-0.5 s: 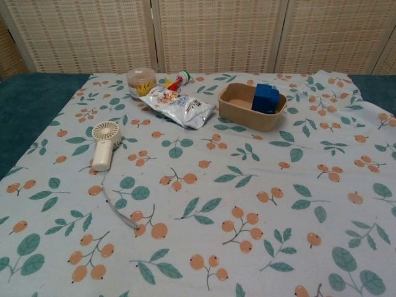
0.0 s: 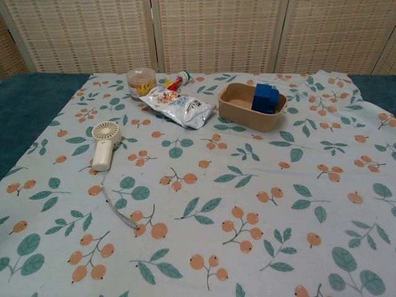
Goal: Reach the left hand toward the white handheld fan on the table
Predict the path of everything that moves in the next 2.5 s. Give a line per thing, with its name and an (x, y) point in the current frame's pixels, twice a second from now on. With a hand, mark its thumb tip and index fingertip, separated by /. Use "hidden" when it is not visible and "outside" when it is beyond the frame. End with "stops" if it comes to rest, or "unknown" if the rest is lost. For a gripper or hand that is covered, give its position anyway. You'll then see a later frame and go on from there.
left robot hand: outside (37, 181)/(84, 147) (66, 165)/(104, 139) (65, 163)/(103, 139) (66, 165)/(103, 140) (66, 168)/(103, 142)

